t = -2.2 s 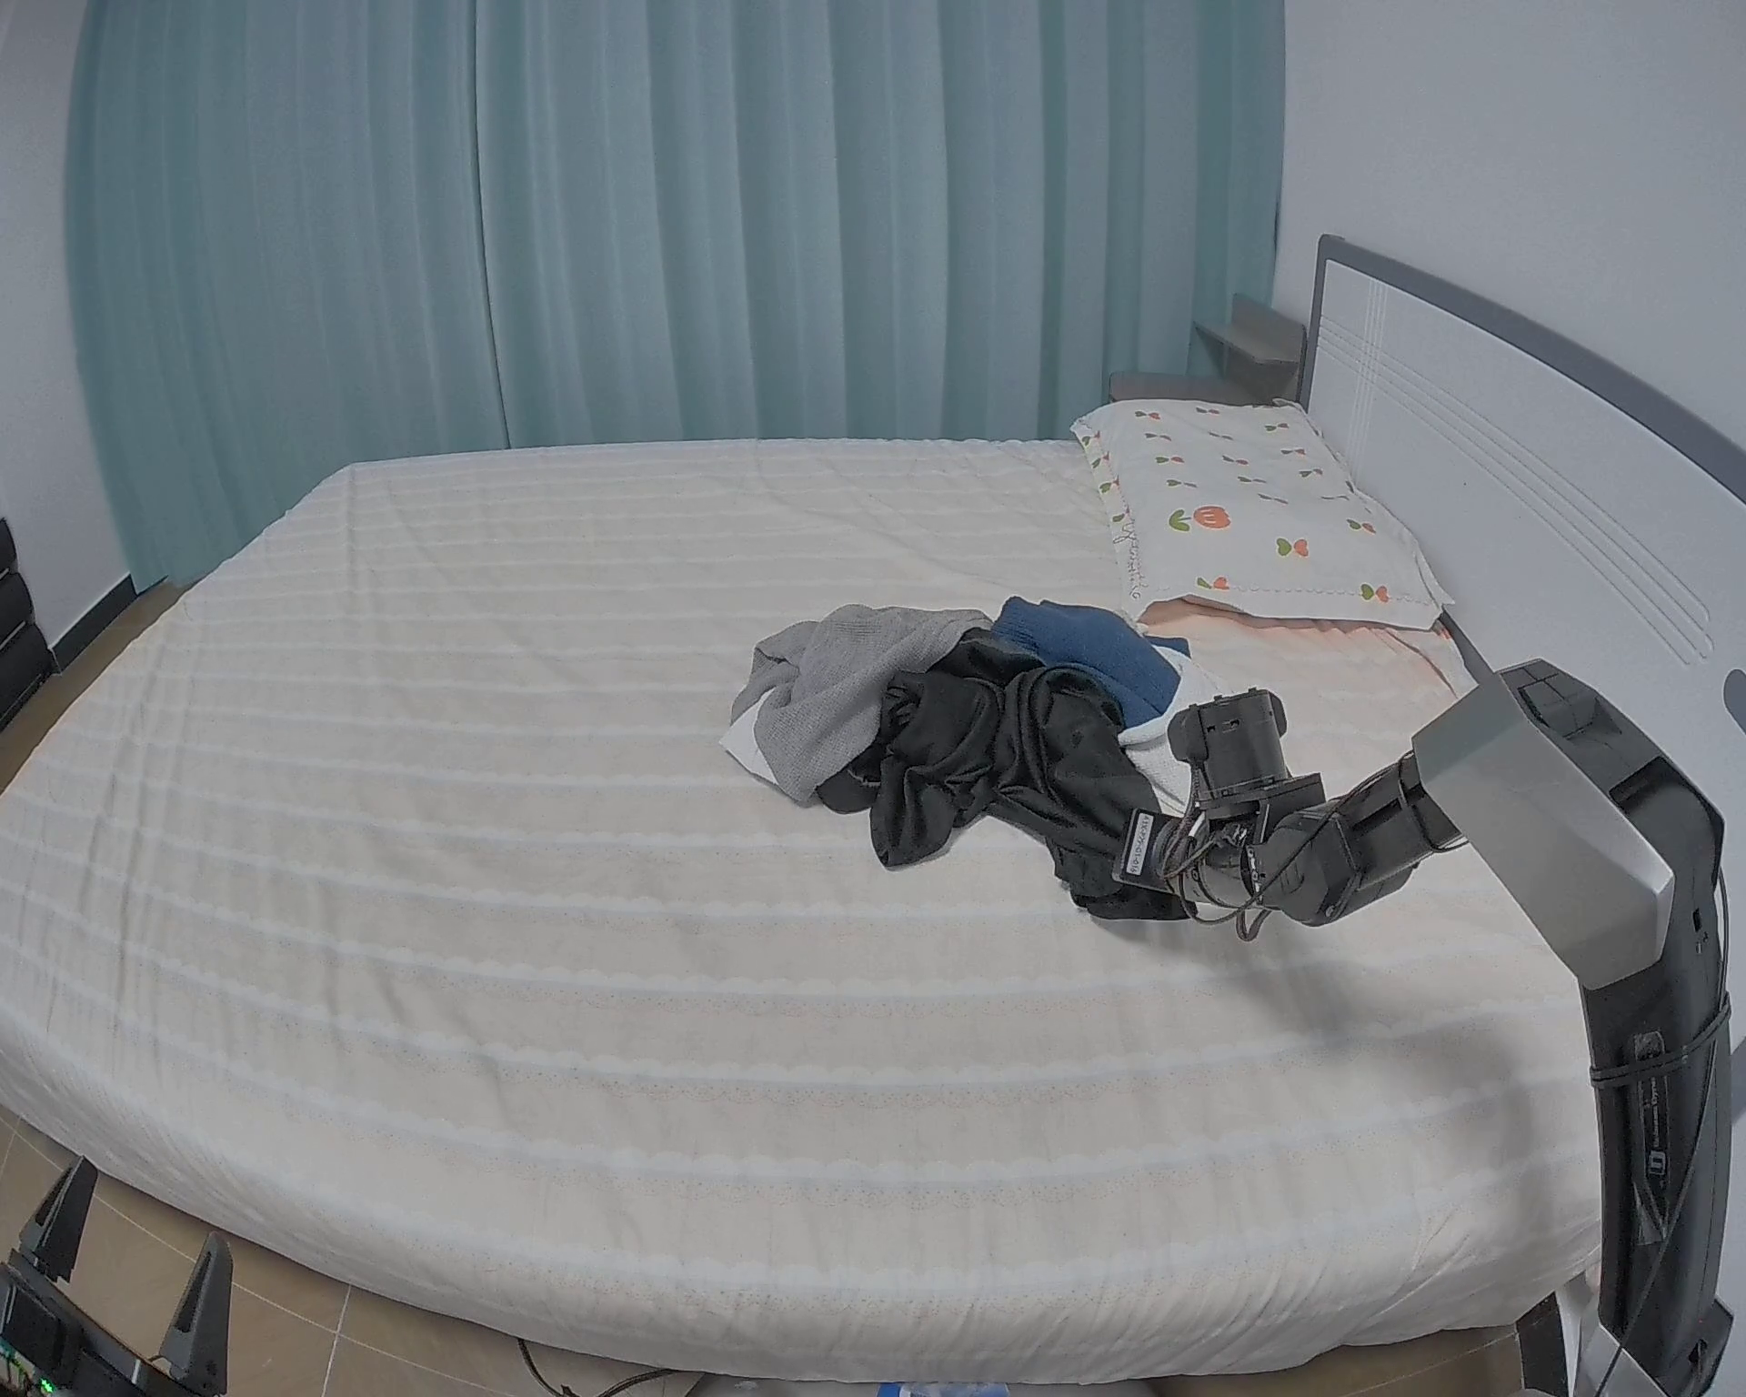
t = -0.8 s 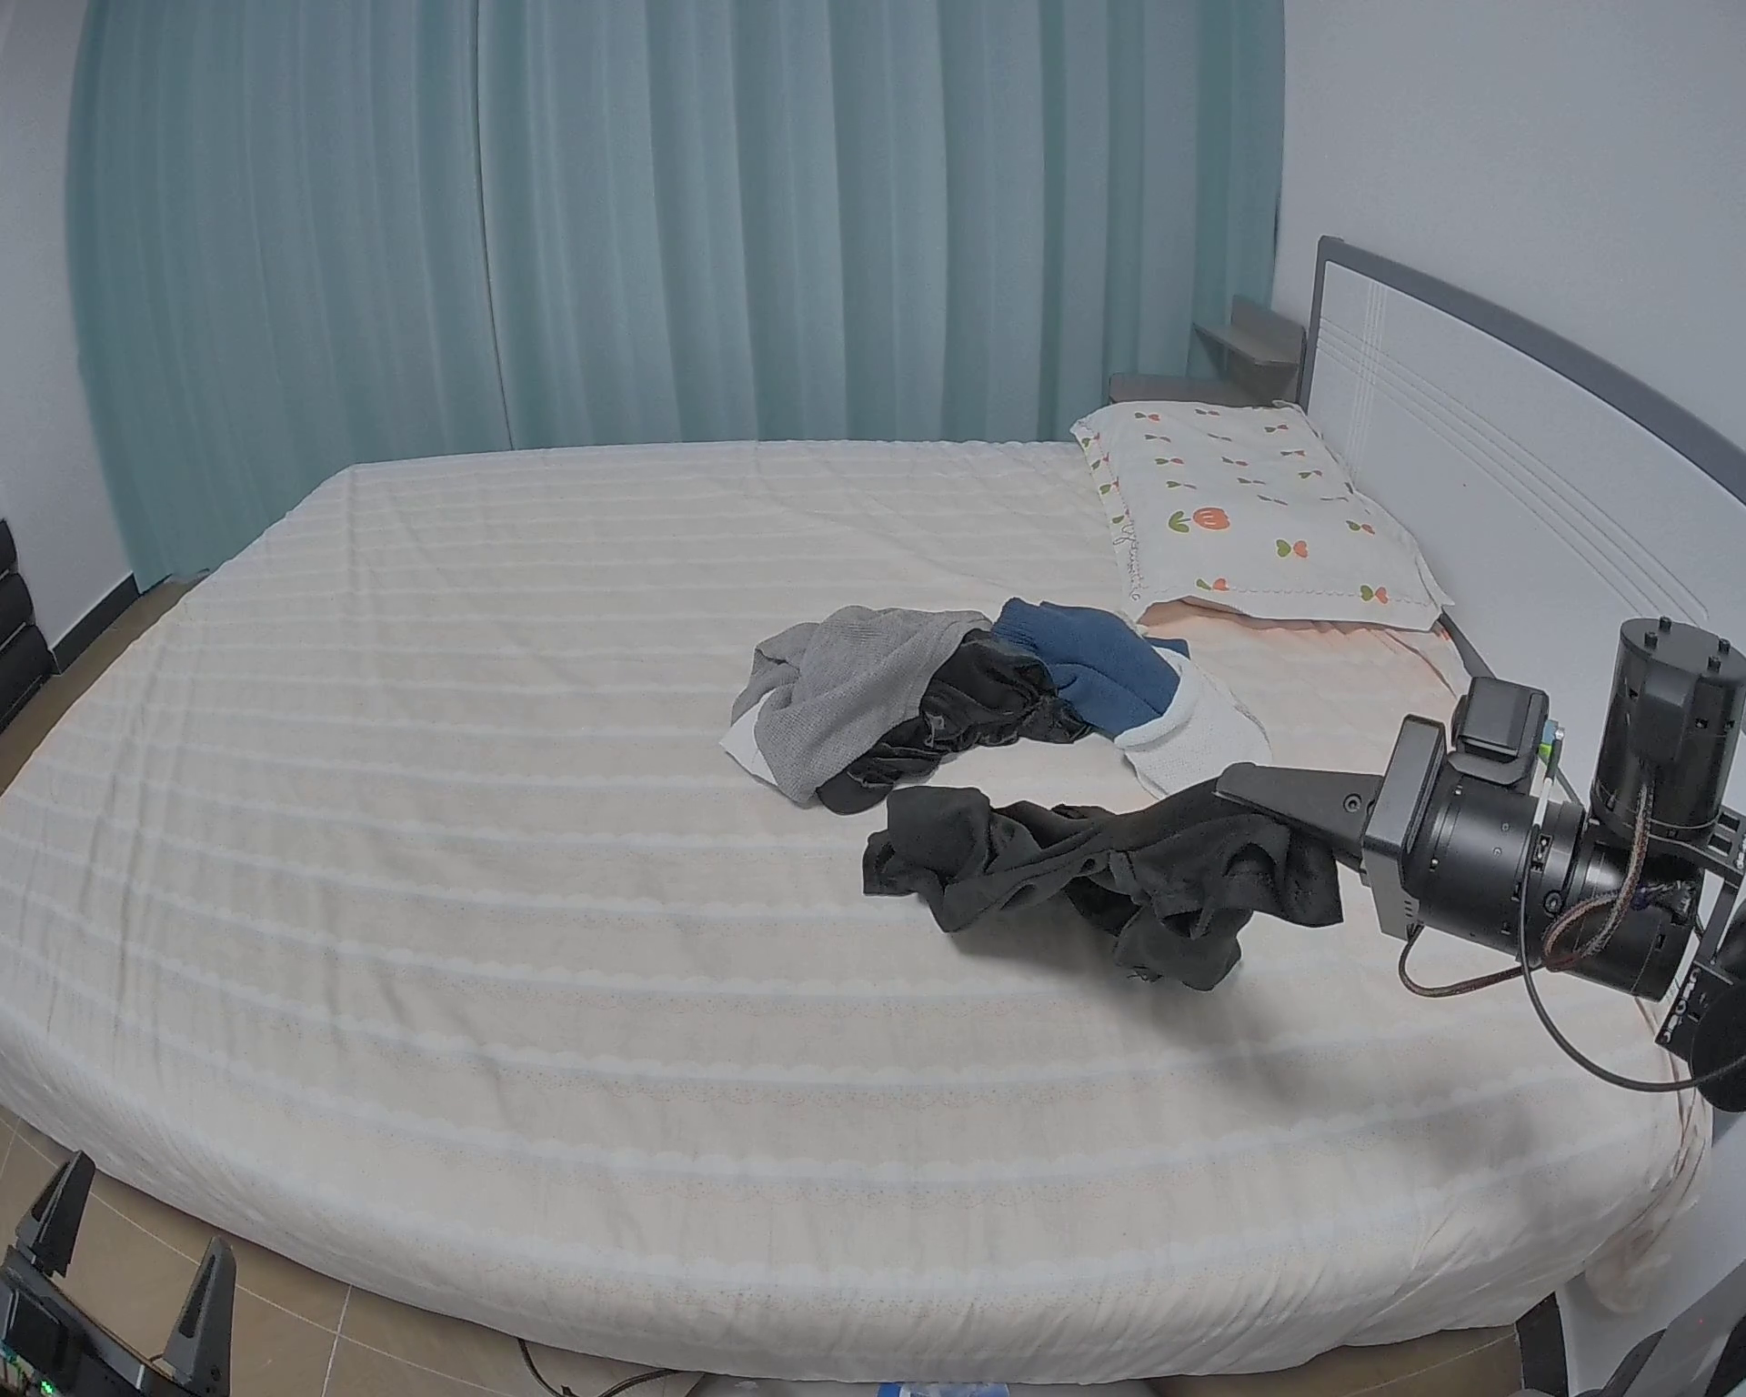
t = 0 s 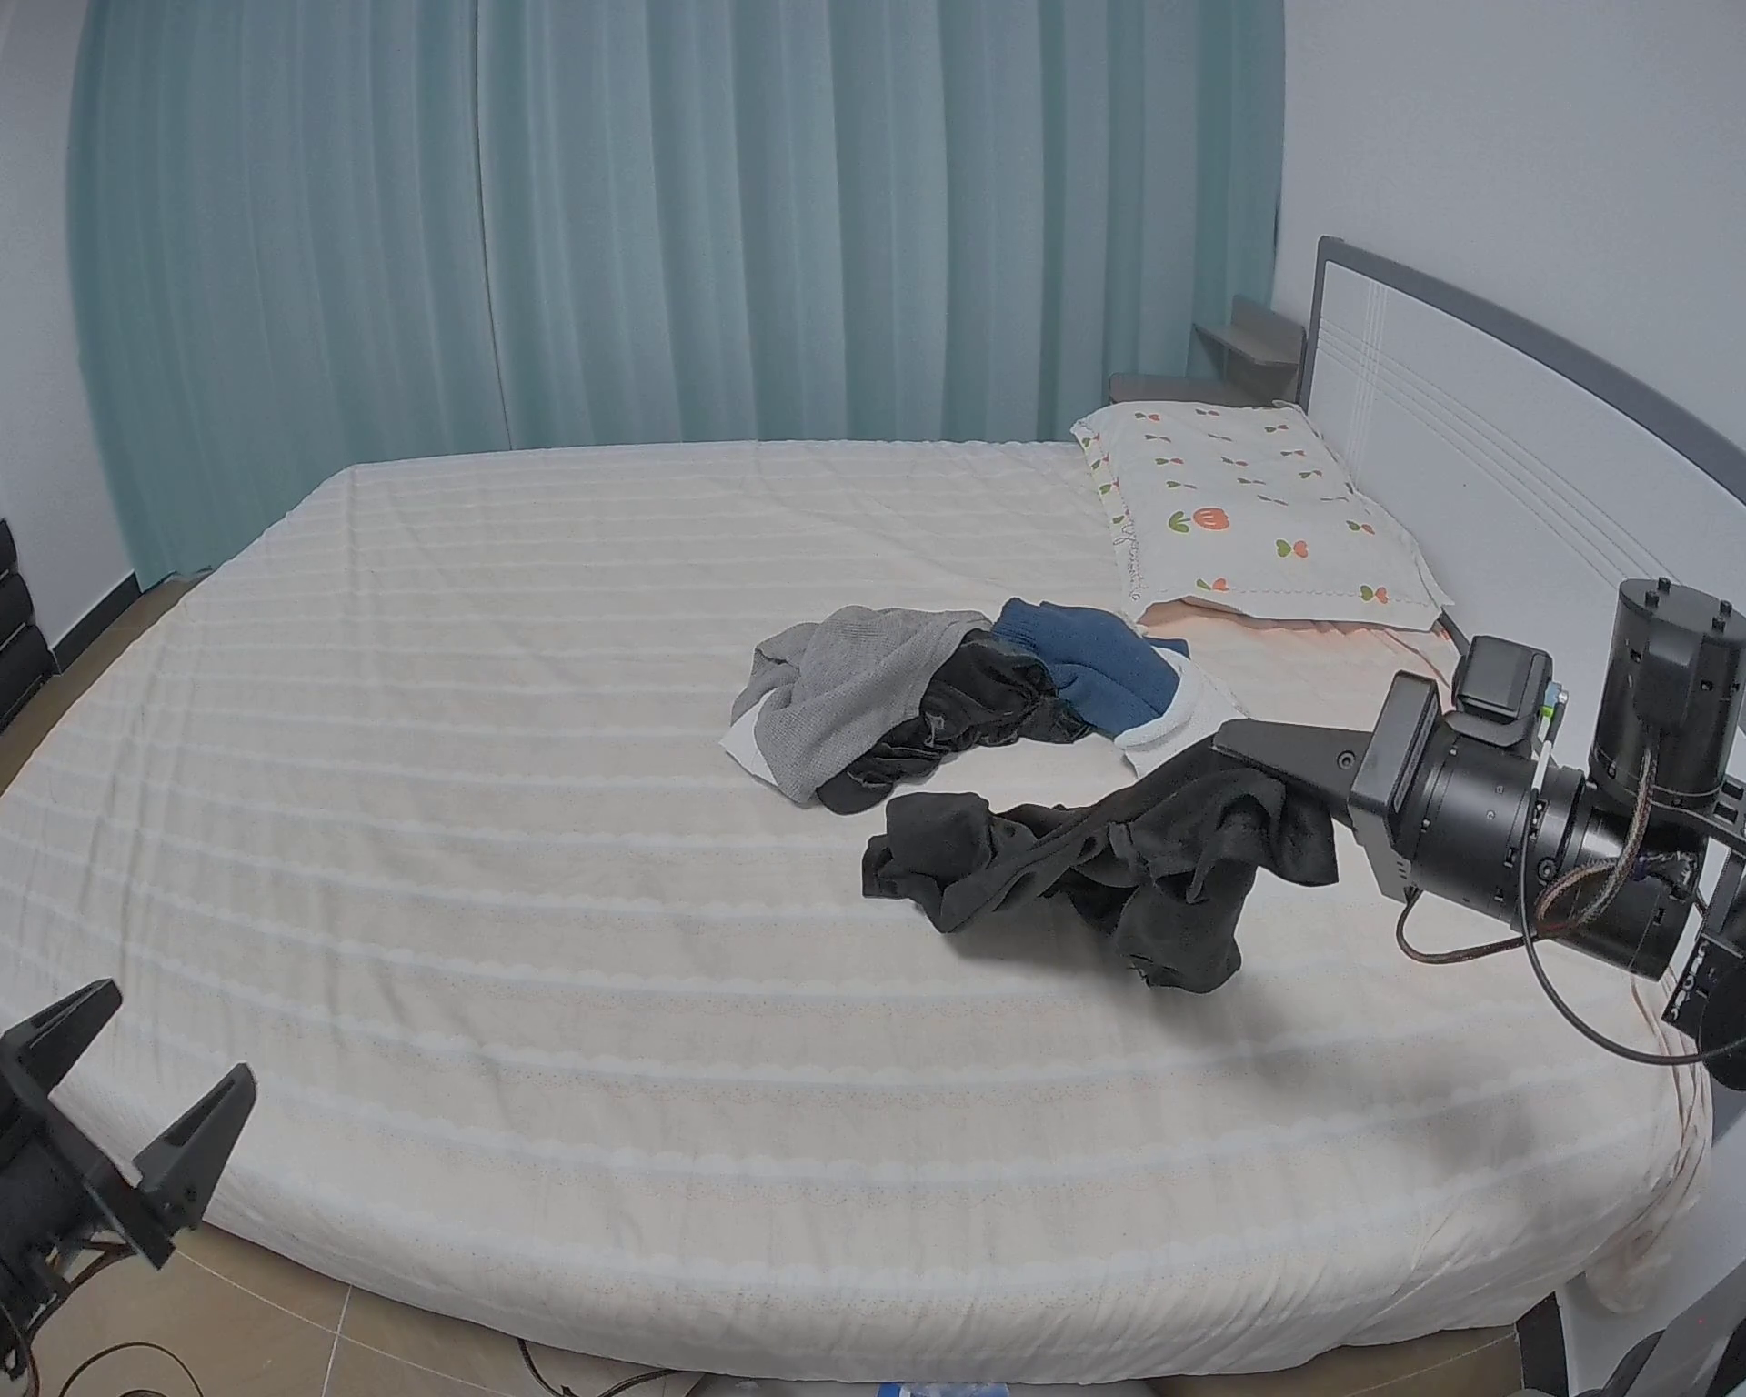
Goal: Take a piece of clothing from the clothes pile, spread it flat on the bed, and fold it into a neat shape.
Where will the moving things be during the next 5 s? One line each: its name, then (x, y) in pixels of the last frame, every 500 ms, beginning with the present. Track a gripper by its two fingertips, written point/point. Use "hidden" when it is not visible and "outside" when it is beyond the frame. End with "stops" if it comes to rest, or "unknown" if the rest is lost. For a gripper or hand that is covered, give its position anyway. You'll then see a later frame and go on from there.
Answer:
black T-shirt: (1127, 857) (1134, 835) (1140, 813) (1149, 807) (1154, 813) (1097, 789) (1028, 839) (993, 925) (981, 957) stops
robot's left gripper: (122, 989)/(250, 1072) (407, 945)/(548, 991) (737, 943)/(882, 975) (836, 973)/(969, 997) (917, 973)/(932, 974) (804, 801)/(812, 800) (704, 700)/(711, 696) (727, 866)/(733, 861) (733, 912)/(739, 907) (725, 903)/(731, 898) (713, 889)/(719, 884)
robot's right gripper: (1234, 713)/(1238, 720) (1258, 625)/(1263, 632) (1248, 523)/(1253, 532) (1254, 462)/(1259, 472) (1274, 472)/(1279, 481) (1295, 409)/(1299, 418) (1293, 529)/(1297, 537) (1217, 752)/(1221, 759) (1201, 809)/(1205, 815) (1208, 813)/(1212, 819) (1215, 797)/(1220, 803)

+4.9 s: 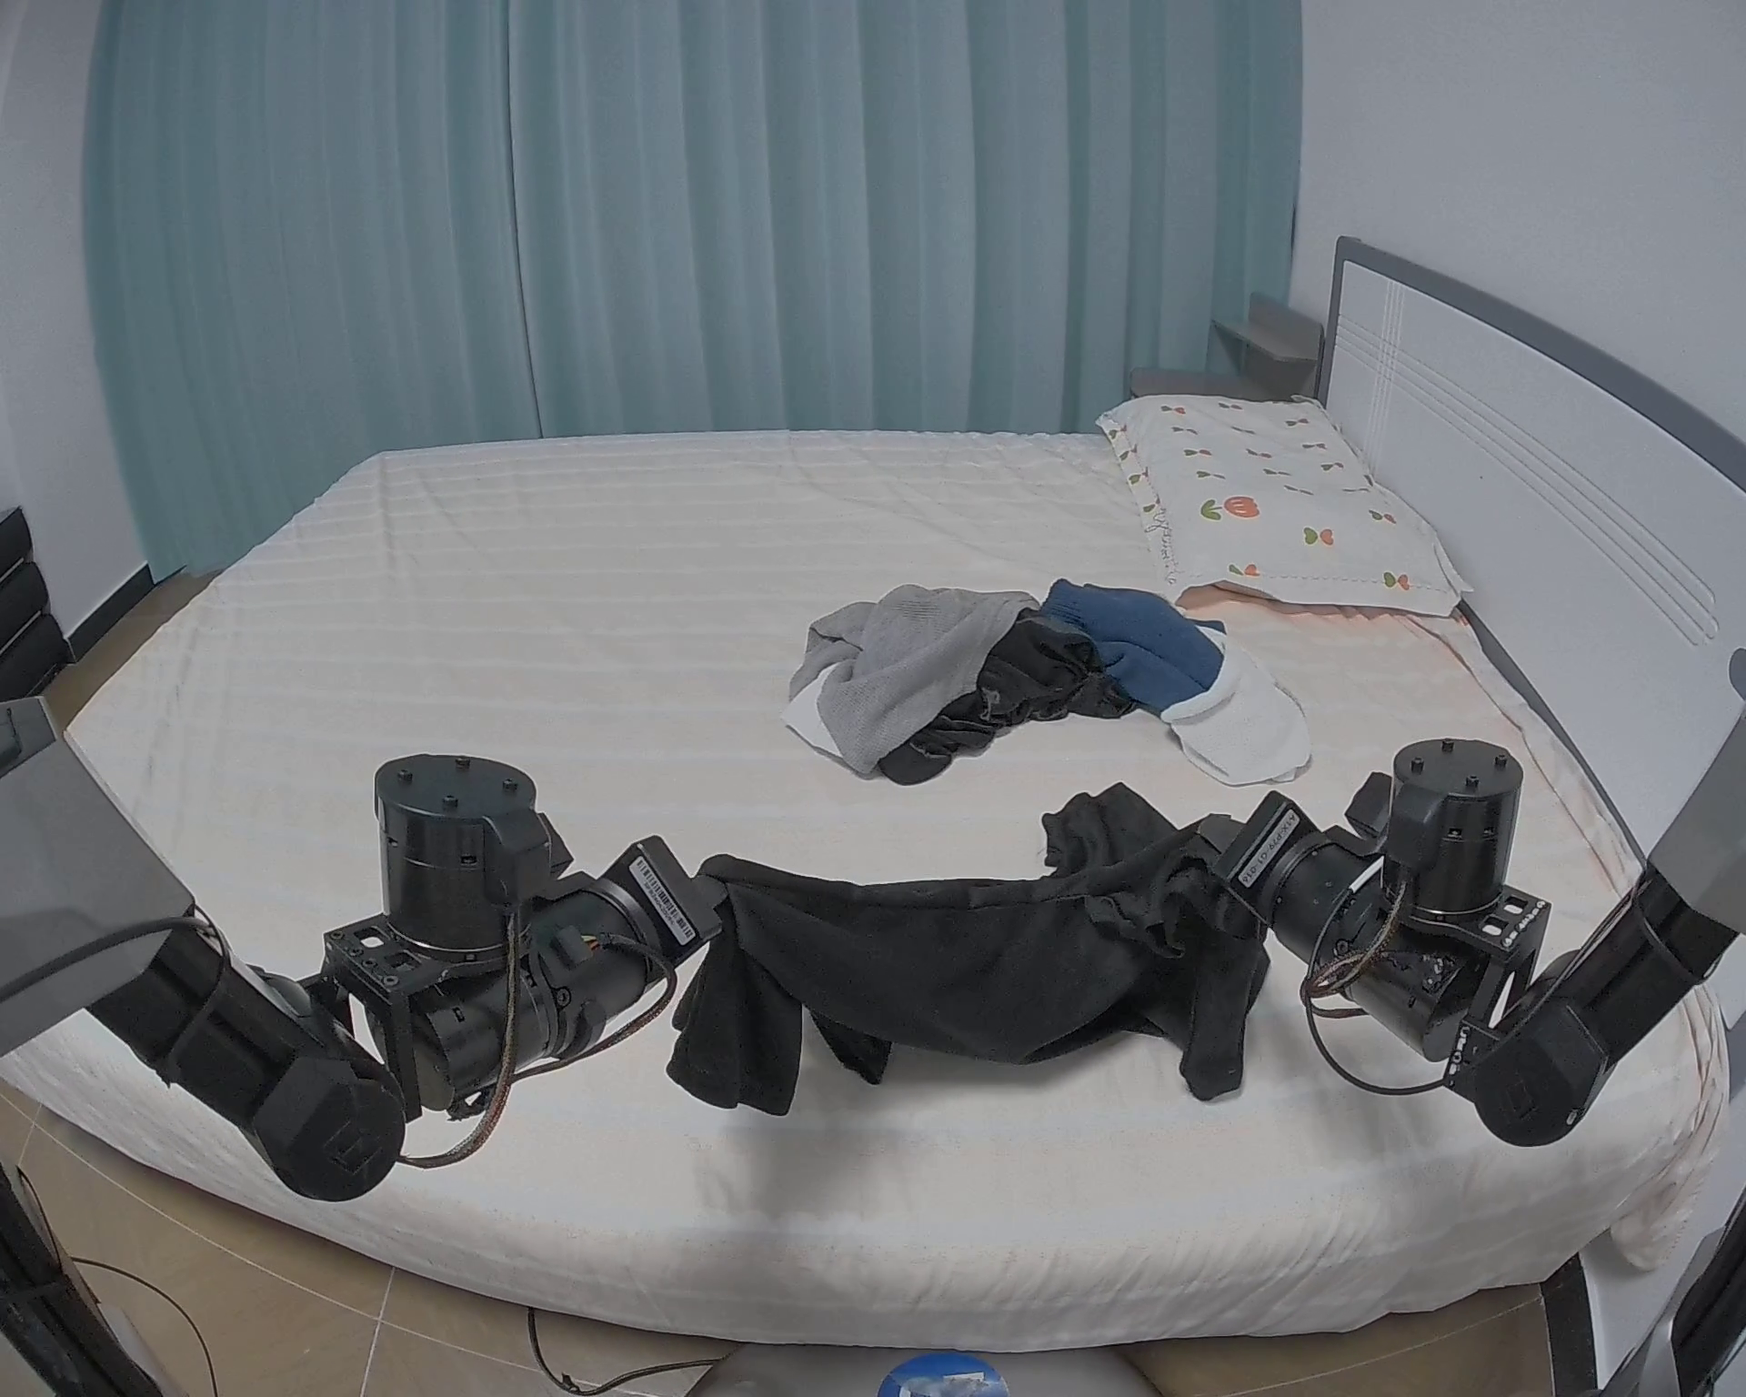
black T-shirt: (982, 952) (982, 952) (971, 948) (967, 941) (961, 941) (967, 939) (990, 908) (1058, 688) (1050, 750) (1037, 840) (1014, 965)
robot's left gripper: (715, 891)/(721, 886) (704, 879)/(710, 873) (684, 860)/(690, 855) (671, 843)/(676, 838) (667, 842)/(672, 837) (678, 869)/(684, 864) (615, 853)/(622, 848) (547, 645)/(554, 637) (632, 668)/(639, 661) (718, 735)/(724, 729) (760, 833)/(765, 827)
robot's right gripper: (1215, 810)/(1220, 815) (1212, 773)/(1218, 778) (1219, 764)/(1224, 770) (1223, 754)/(1228, 759) (1220, 761)/(1226, 766) (1250, 779)/(1255, 785) (1397, 714)/(1402, 719) (1559, 251)/(1562, 262) (1401, 298)/(1407, 306) (1263, 442)/(1269, 449) (1176, 663)/(1190, 674)

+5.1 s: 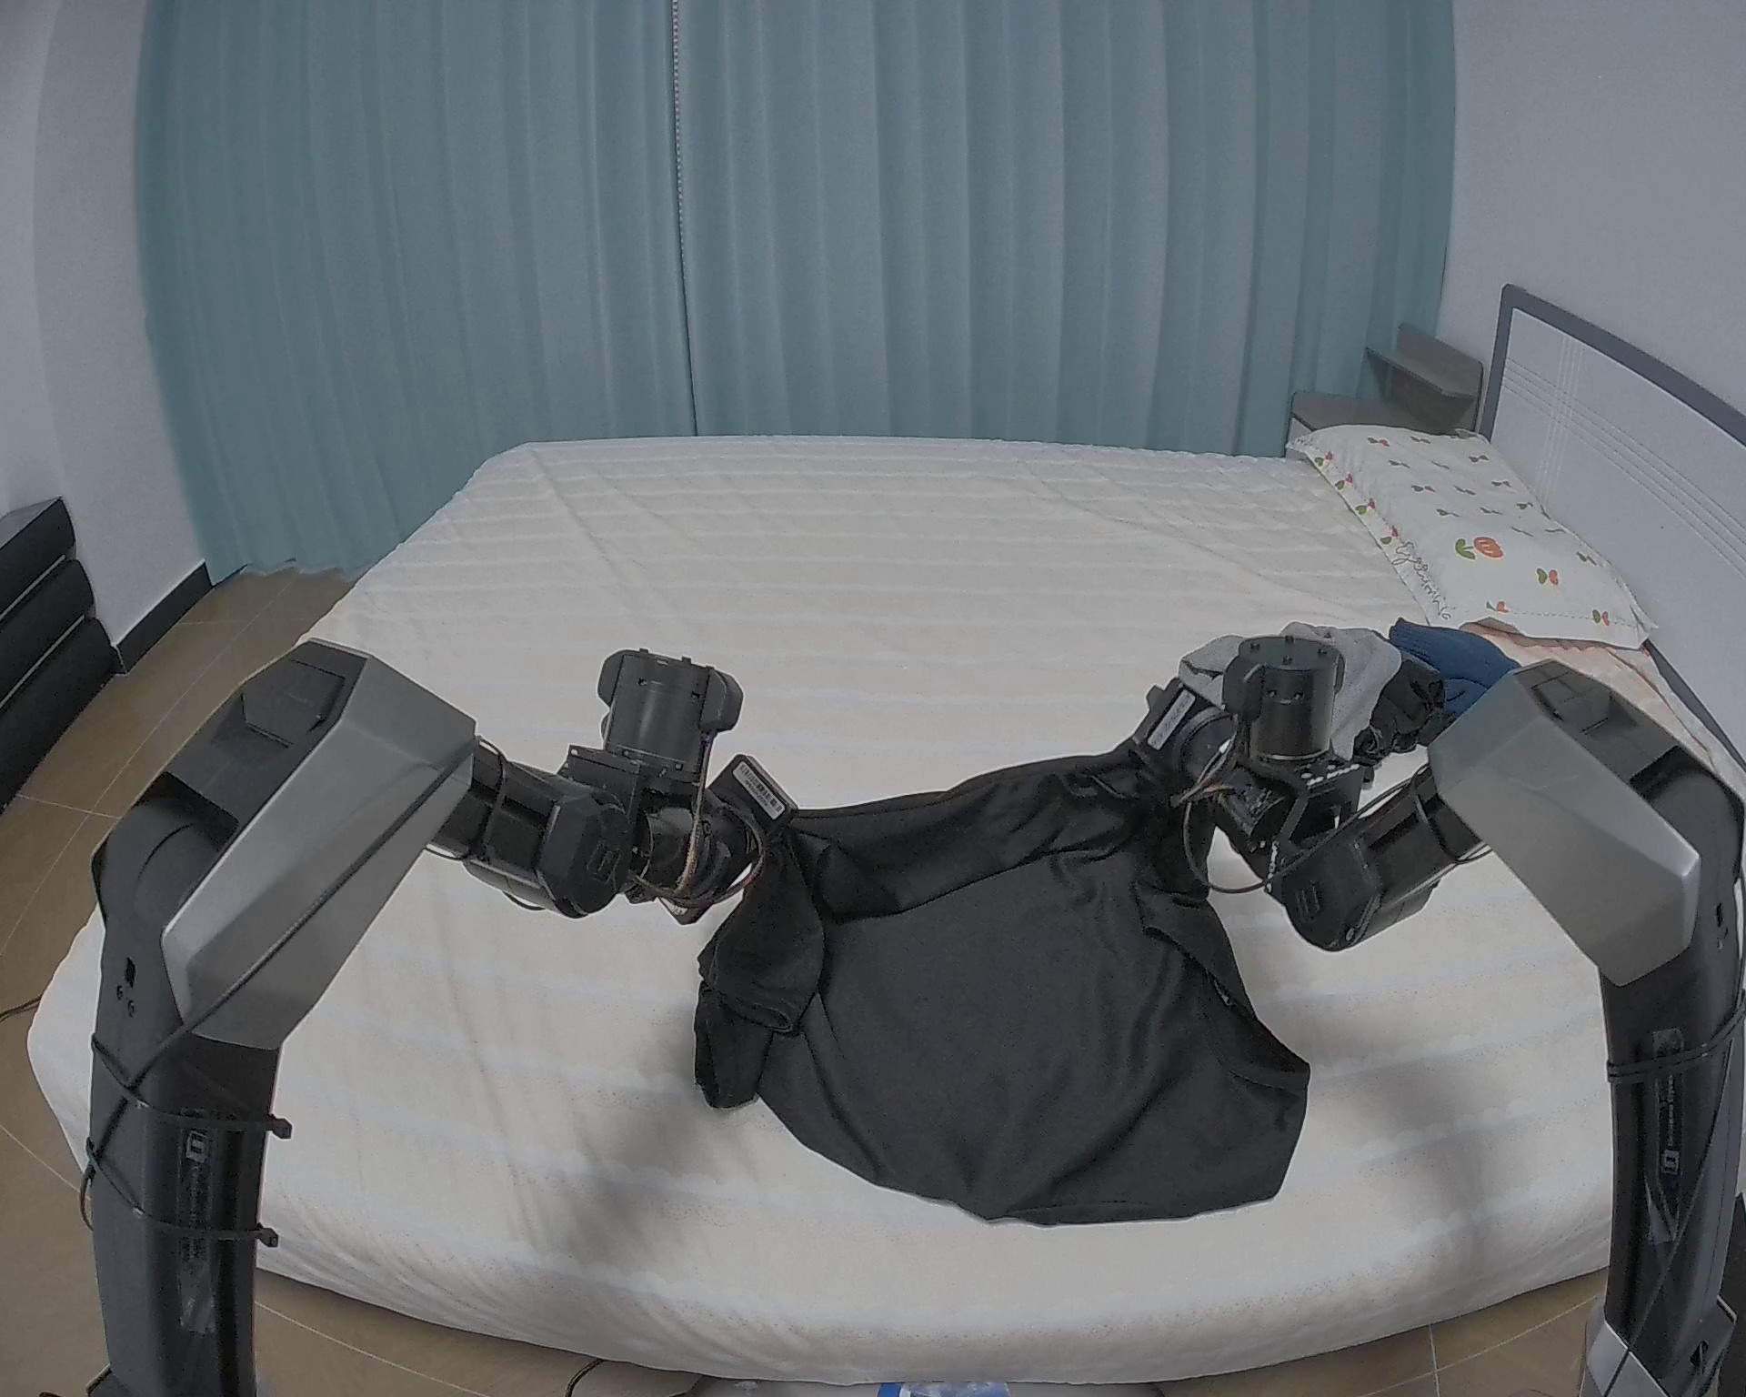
black T-shirt: (1009, 990) (1004, 1015) (1004, 1015) (1005, 1014) (1006, 1013) (1007, 1012) (1007, 1012) (1003, 1012) (986, 1015) (975, 1017) (966, 1021)
robot's left gripper: (760, 853)/(775, 837) (665, 862)/(740, 774) (644, 928)/(722, 841) (637, 1004)/(721, 913) (677, 1053)/(771, 968) (680, 1081)/(784, 1012) (729, 1059)/(741, 1052) (671, 1065)/(677, 1061) (535, 1000)/(542, 996) (488, 910)/(493, 905) (458, 1012)/(464, 1009)
robot's right gripper: (1154, 692)/(1200, 724) (1197, 745)/(1274, 809) (1219, 771)/(1292, 839) (1257, 798)/(1326, 869) (1253, 906)/(1320, 982) (1253, 921)/(1320, 997) (1254, 913)/(1321, 989) (1255, 922)/(1323, 997) (1275, 919)/(1349, 986) (1299, 920)/(1374, 984) (1280, 993)/(1359, 1042)

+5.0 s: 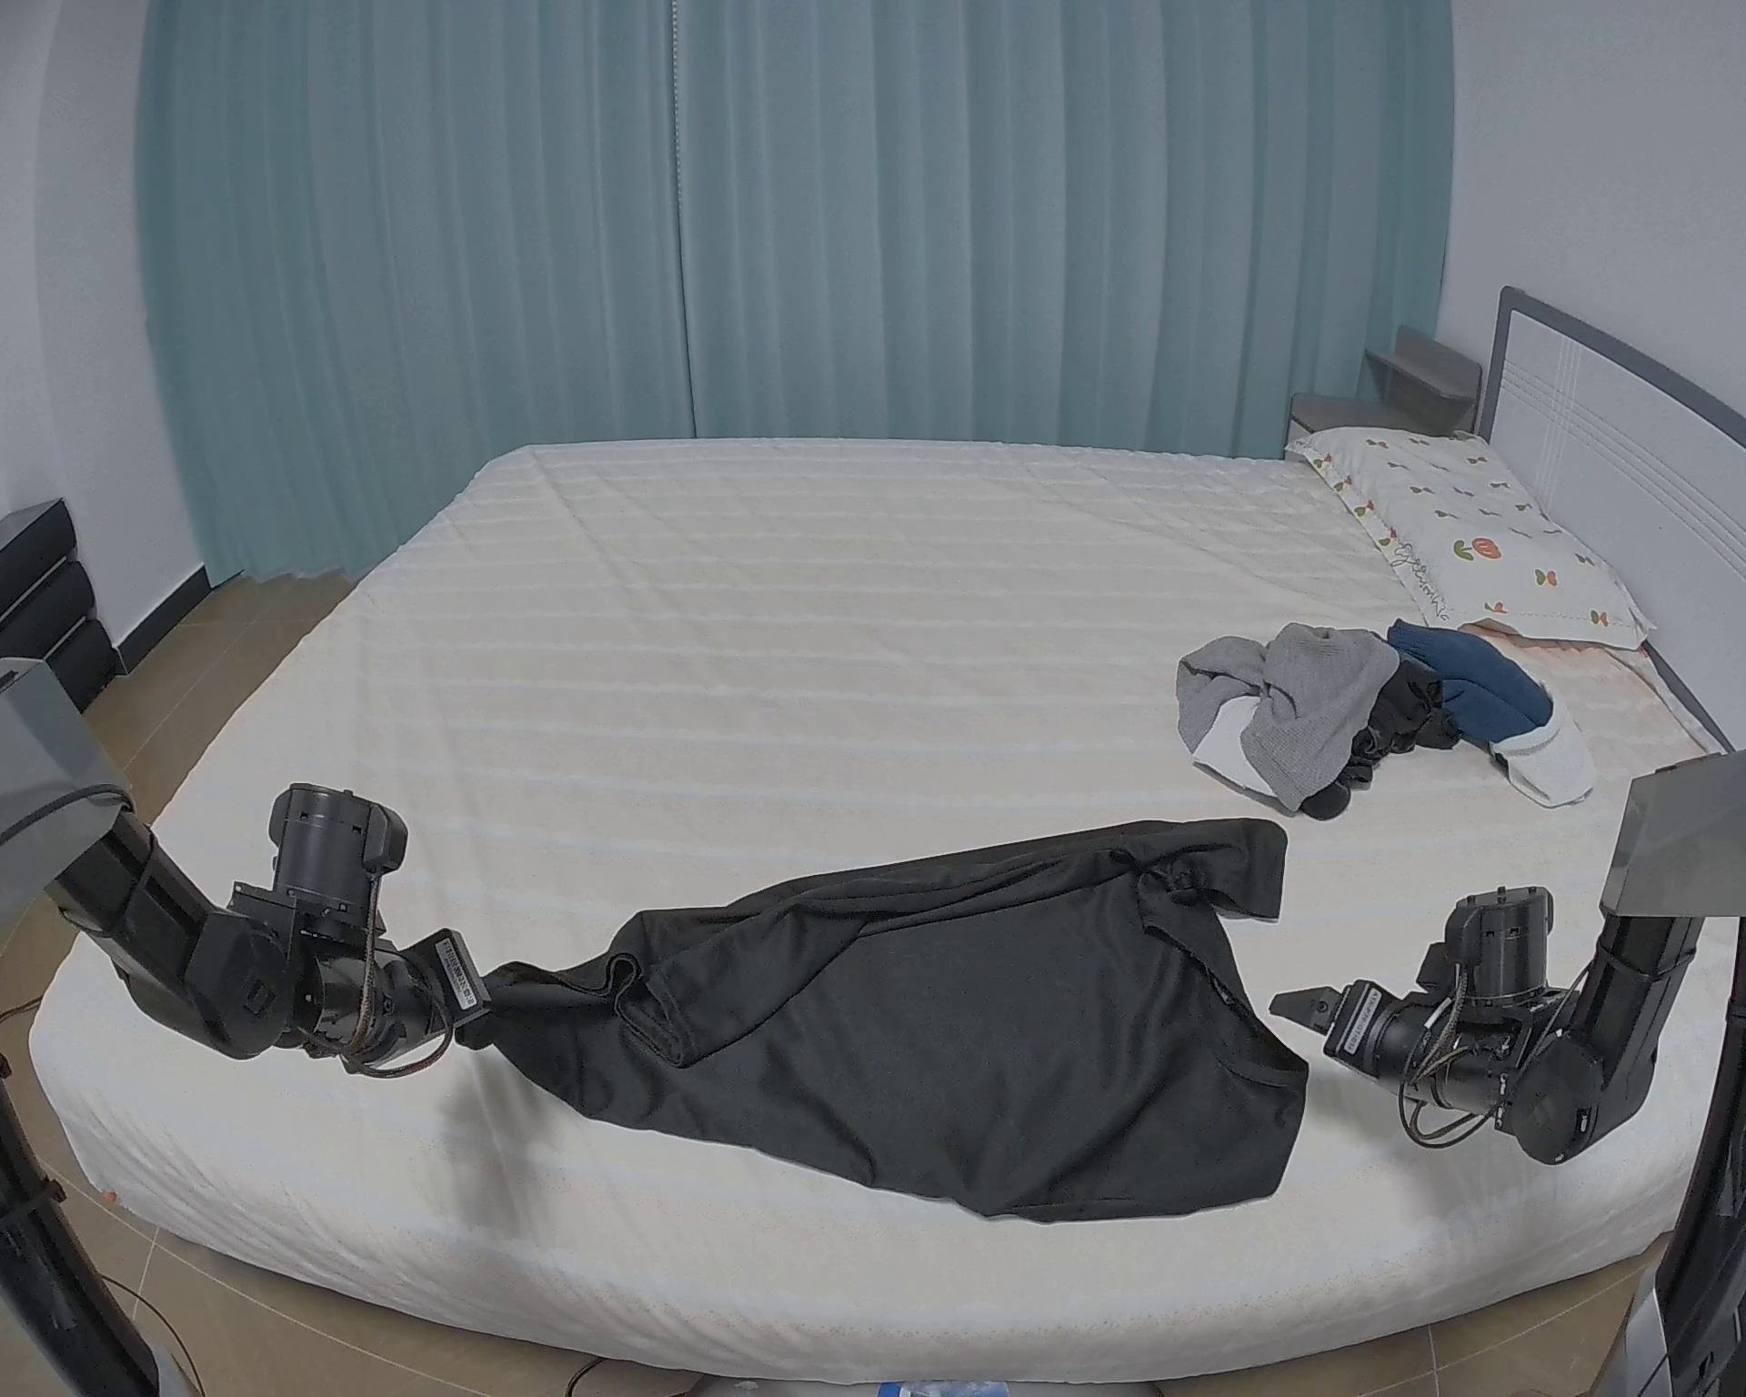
black T-shirt: (966, 1021) (972, 1039) (977, 1058) (980, 1074) (972, 1084) (966, 1091) (966, 1091) (966, 1091) (966, 1091) (952, 1081) (917, 1055)
robot's left gripper: (458, 1012)/(464, 1009) (452, 1025)/(458, 1022) (437, 1077)/(444, 1075) (413, 1147)/(420, 1147) (374, 1157)/(502, 1153) (514, 1086)/(633, 1030) (660, 1116)/(776, 1052) (672, 1128)/(788, 1071) (662, 1134)/(780, 1083) (707, 1060)/(713, 1057) (620, 872)/(625, 867)
robot's right gripper: (1280, 993)/(1359, 1042) (1268, 1061)/(1325, 1086) (1353, 1102)/(1358, 1103) (1414, 1080)/(1419, 1081) (1377, 1071)/(1444, 1083) (1395, 972)/(1479, 1011) (1399, 946)/(1479, 992) stops

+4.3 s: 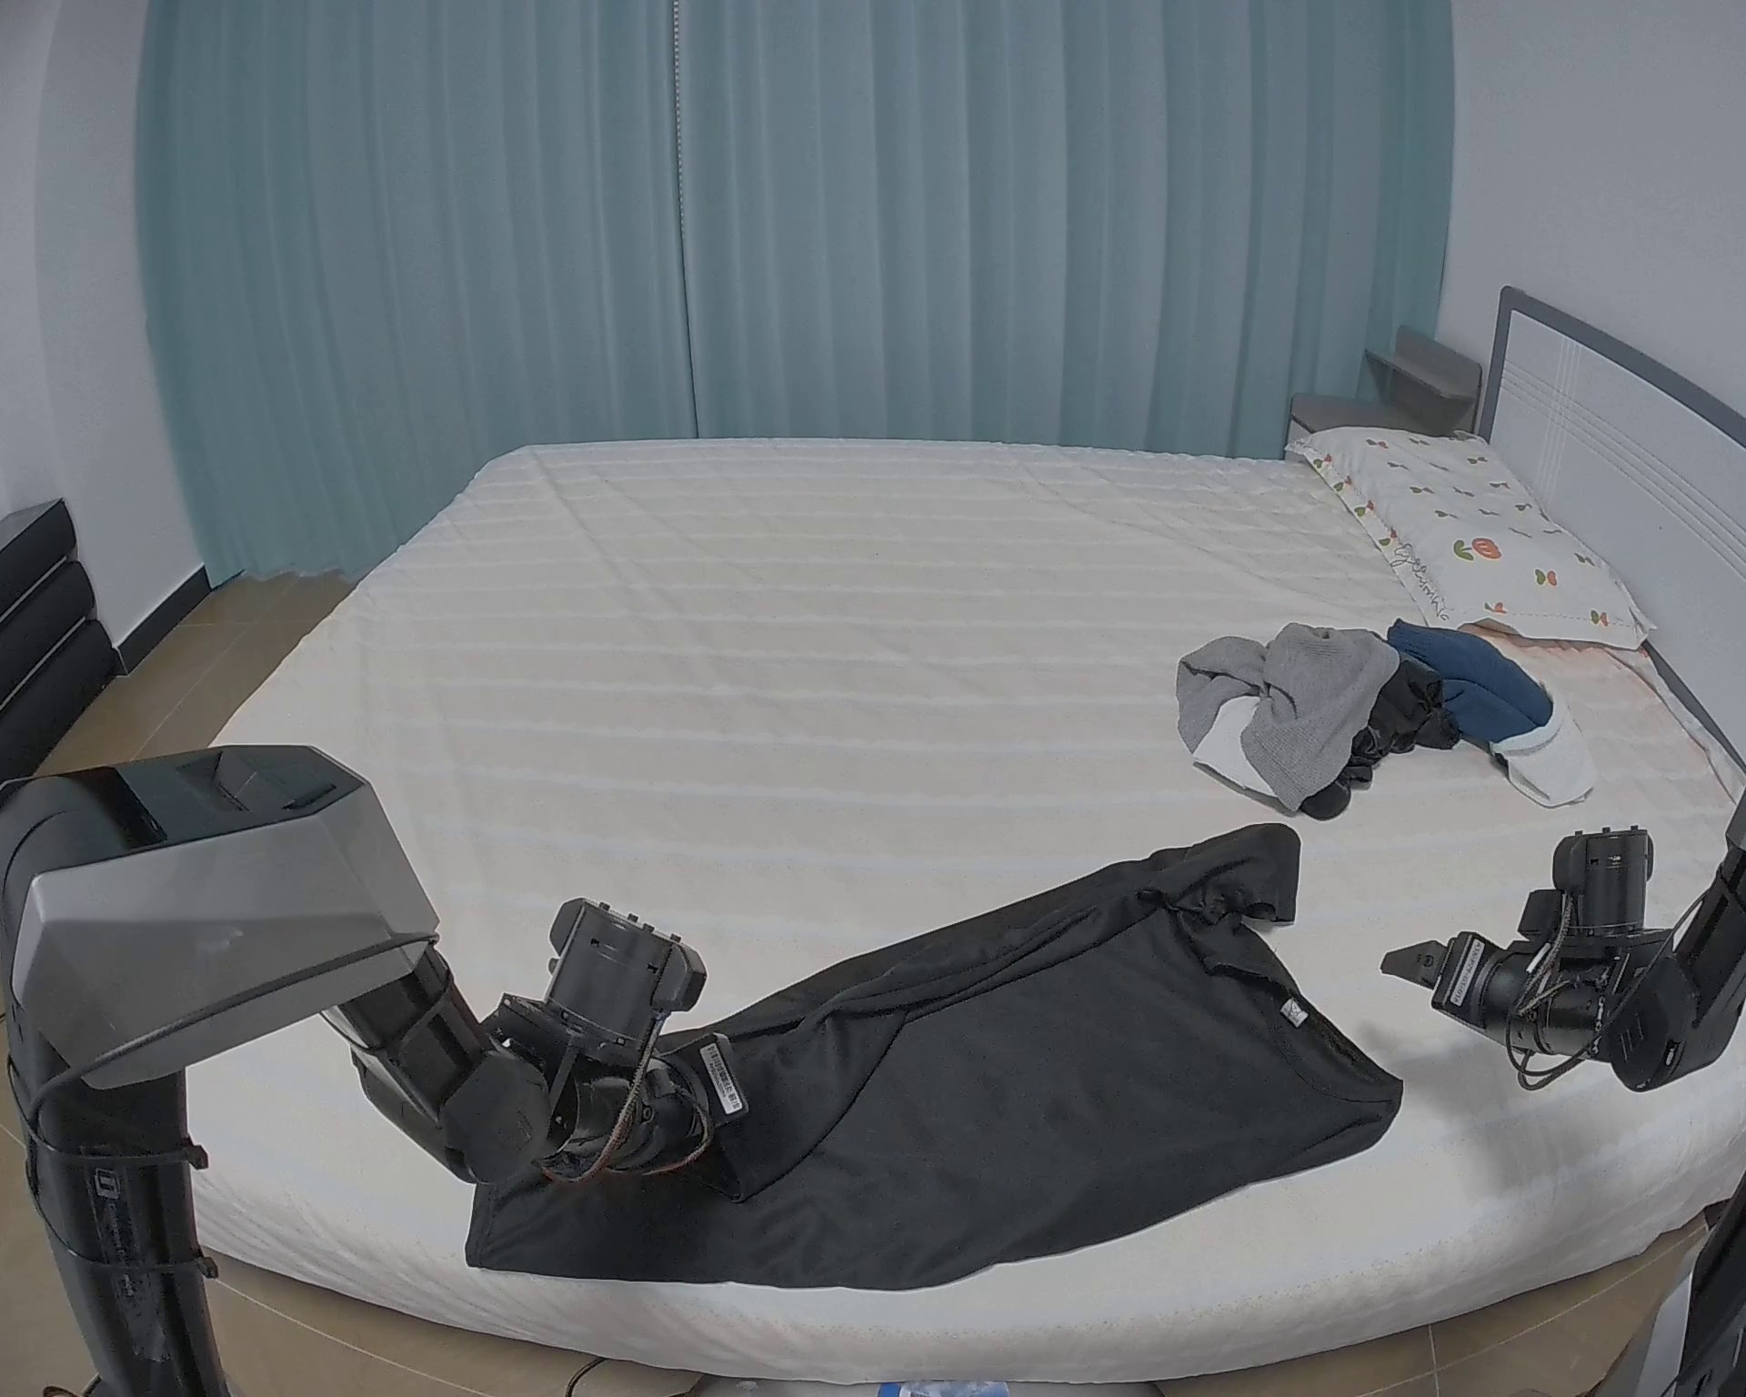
black T-shirt: (966, 1091) (931, 1065) (896, 1039) (876, 1024) (878, 1034) stops
robot's left gripper: (712, 1109)/(731, 1101) (651, 962)/(657, 958) (595, 775)/(599, 771) (586, 721)/(590, 716) (562, 775)/(591, 740) (540, 805)/(604, 729) (513, 910)/(583, 831) (515, 967)/(567, 869) (518, 1000)/(568, 905) (519, 1016)/(569, 921) (519, 1019)/(570, 926)
robot's right gripper: (1394, 952)/(1475, 997) (1393, 953)/(1474, 999) (1387, 954)/(1466, 1003) (1377, 950)/(1454, 1004) (1373, 924)/(1444, 987) (1313, 896)/(1381, 970) (1247, 870)/(1319, 948) (1128, 870)/(1215, 933) (1079, 813)/(1161, 874) (1145, 650)/(1209, 722) (1195, 759)/(1262, 823)

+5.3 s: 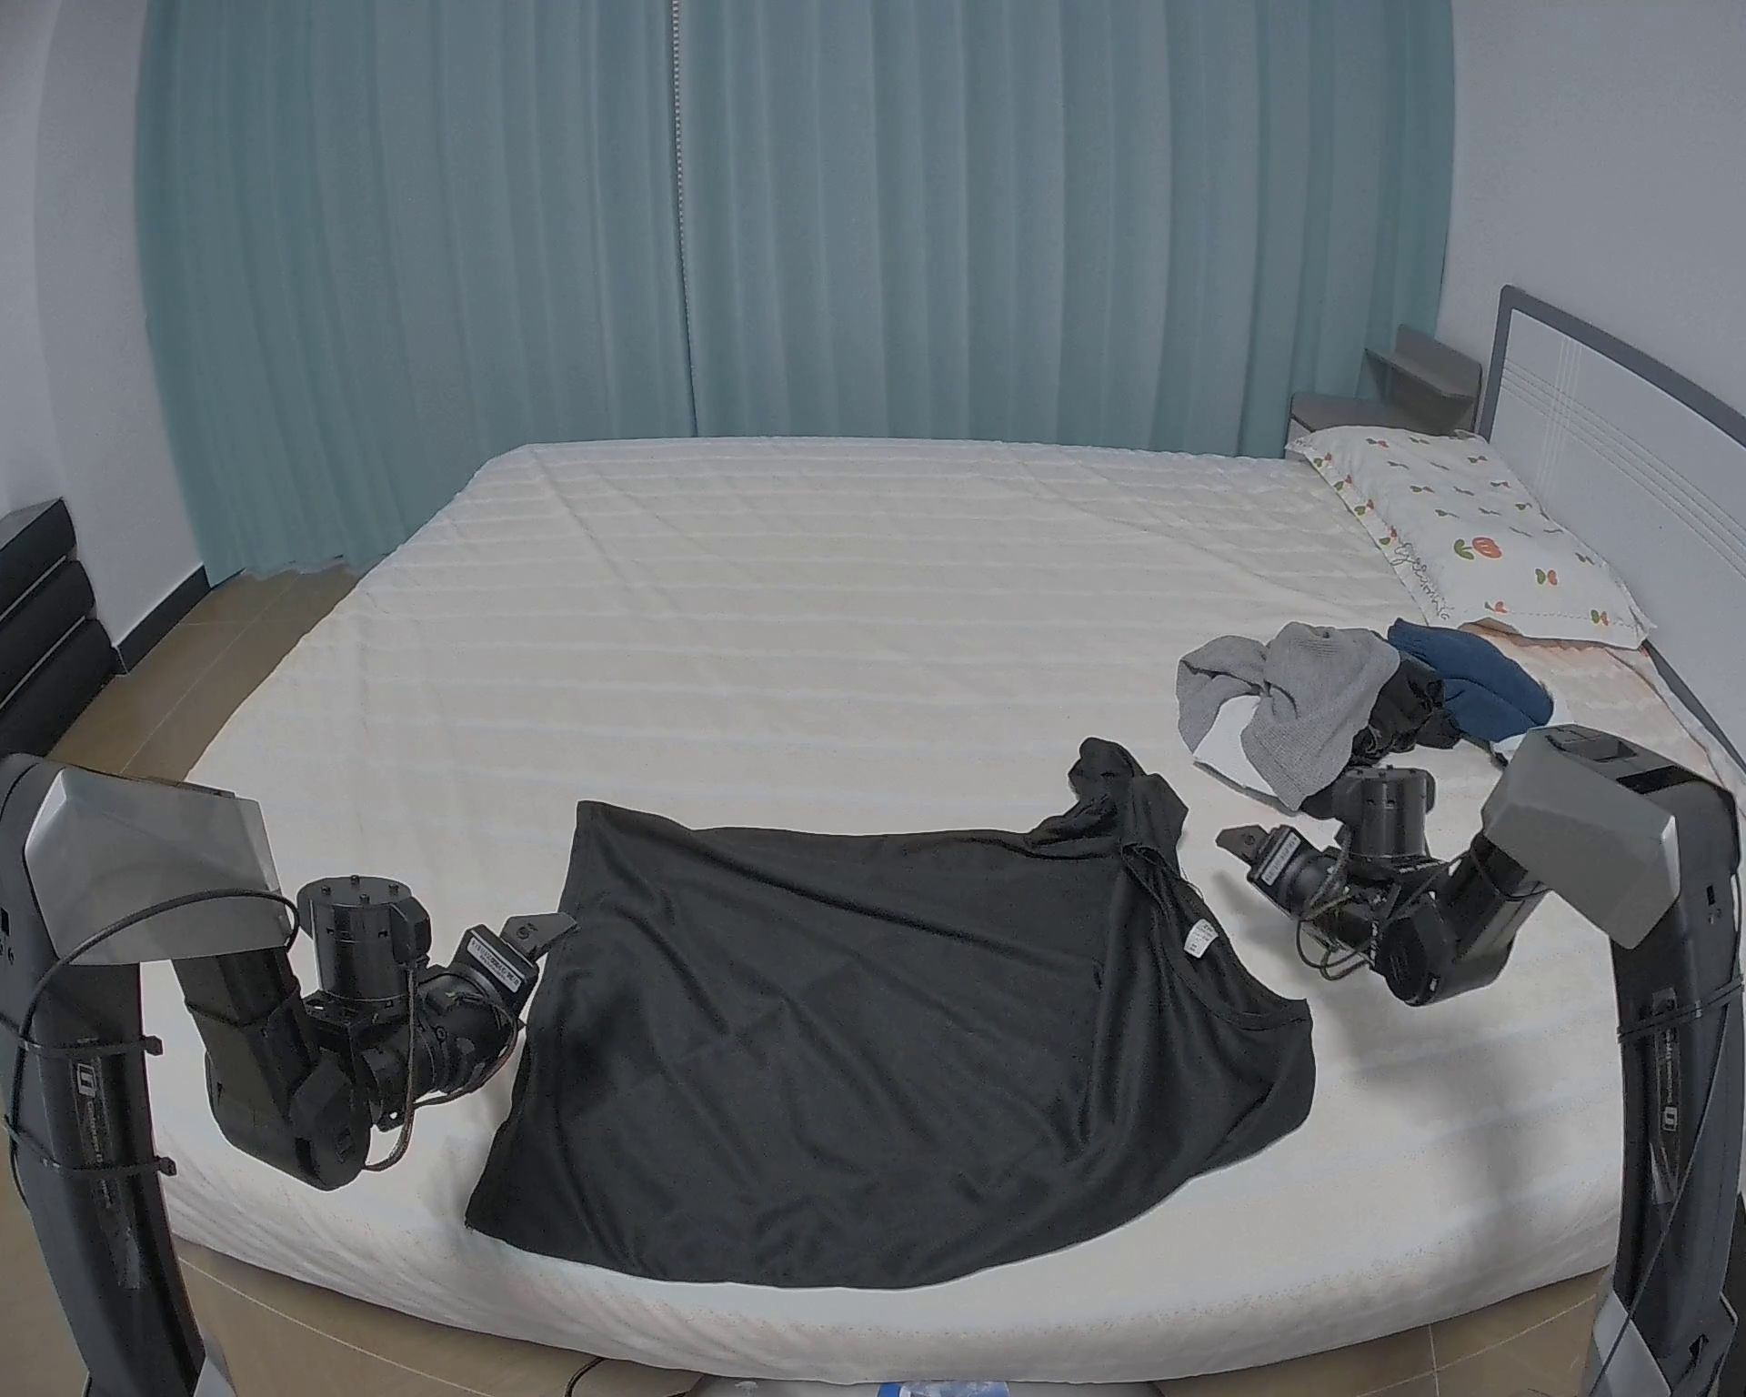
black T-shirt: (881, 1037) (881, 1037) (886, 1037) (898, 1040) (903, 1042) (914, 993) (914, 966) (914, 965) (914, 963) (919, 952) (919, 948)
robot's left gripper: (519, 1020)/(570, 926) (518, 1014)/(568, 920) (518, 1022)/(568, 929) (512, 1037)/(572, 947) (495, 1130)/(562, 1043) (480, 1183)/(550, 1100) (483, 1168)/(560, 1095) (512, 1120)/(555, 1086) (507, 1069)/(512, 1065) (476, 973)/(479, 967) (454, 958)/(457, 952)
robot's right gripper: (1230, 834)/(1298, 896) (1270, 964)/(1338, 1022) (1317, 1037)/(1321, 1039) (1397, 1089)/(1402, 1091) (1417, 1109)/(1446, 1127) (1393, 1092)/(1466, 1143) (1393, 1079)/(1464, 1130) (1395, 1063)/(1465, 1115) (1369, 1015)/(1436, 1067) (1342, 1025)/(1356, 1034) (1357, 995)/(1361, 998)

